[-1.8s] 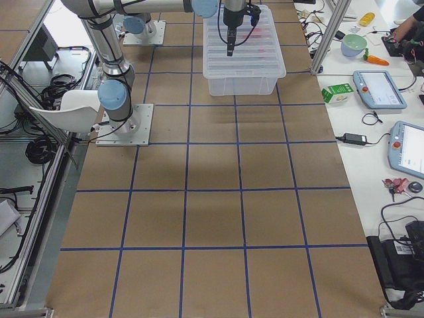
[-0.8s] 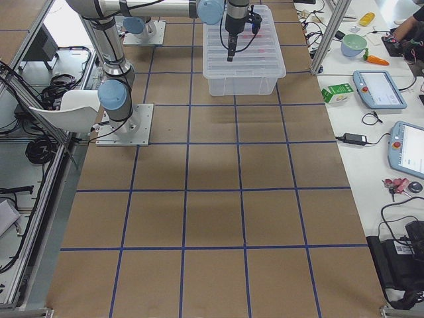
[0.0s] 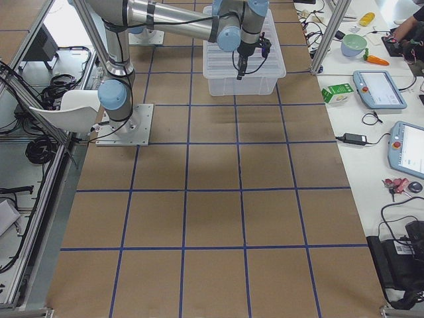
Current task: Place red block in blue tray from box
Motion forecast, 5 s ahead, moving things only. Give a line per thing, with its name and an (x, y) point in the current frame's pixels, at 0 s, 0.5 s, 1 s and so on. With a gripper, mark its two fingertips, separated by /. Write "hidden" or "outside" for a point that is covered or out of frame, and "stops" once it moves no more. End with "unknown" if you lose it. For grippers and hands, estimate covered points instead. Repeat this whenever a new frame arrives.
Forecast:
clear plastic box lid: (242, 38) (242, 38) (242, 38) (242, 42) (244, 48) (245, 55) (246, 60) (246, 64) stops
robot's left gripper: outside outside outside outside outside outside outside outside outside/(236, 7) (231, 17)/(233, 26) (230, 28)/(232, 37)
robot's right gripper: (240, 66)/(239, 79) (242, 71)/(241, 84) (243, 76)/(242, 89) (244, 80)/(243, 93) (246, 86)/(246, 99) (248, 92)/(247, 106) (249, 98)/(249, 113) (250, 103)/(251, 117) (250, 104)/(251, 119) (251, 102)/(252, 116) (248, 82)/(249, 97)

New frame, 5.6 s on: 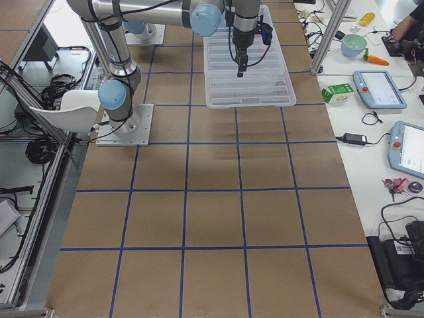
robot's left gripper: (227, 32)/(229, 41) (229, 34)/(230, 43) (231, 35)/(231, 43) (232, 37)/(232, 41) (233, 34)/(233, 38) (237, 14)/(238, 18) outside outside (235, 8)/(235, 10) (234, 9)/(234, 13) outside/(233, 1)
robot's right gripper: (238, 62)/(240, 77) (240, 67)/(242, 82) (239, 68)/(241, 83) (239, 69)/(241, 83) (239, 69)/(241, 83) (239, 69)/(241, 83) (239, 69)/(241, 83) (239, 70)/(241, 84) (239, 71)/(241, 86) (243, 82)/(244, 97) (247, 97)/(247, 112)

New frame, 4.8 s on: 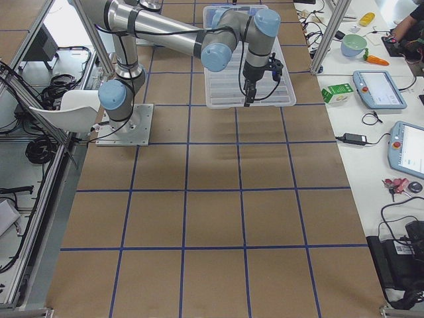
clear plastic box lid: (246, 66) (246, 66) (246, 66) (246, 65) (246, 63) (246, 58) (244, 50) (243, 43) (243, 41) stops
robot's left gripper: (234, 1)/(234, 7) outside outside outside stops
robot's right gripper: (246, 91)/(247, 107) (248, 105)/(248, 121) (248, 111)/(247, 127) (247, 113)/(246, 129) (246, 110)/(246, 126) (245, 103)/(246, 118) (244, 93)/(244, 108) (242, 82)/(242, 96) (241, 77)/(241, 90) (241, 64)/(241, 77) (235, 53)/(235, 66)

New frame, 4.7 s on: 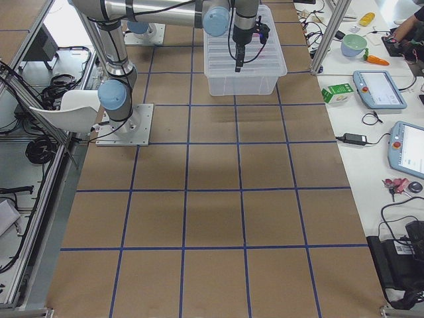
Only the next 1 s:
robot's right gripper: (238, 59)/(238, 72) (234, 52)/(235, 65) (230, 45)/(231, 58)

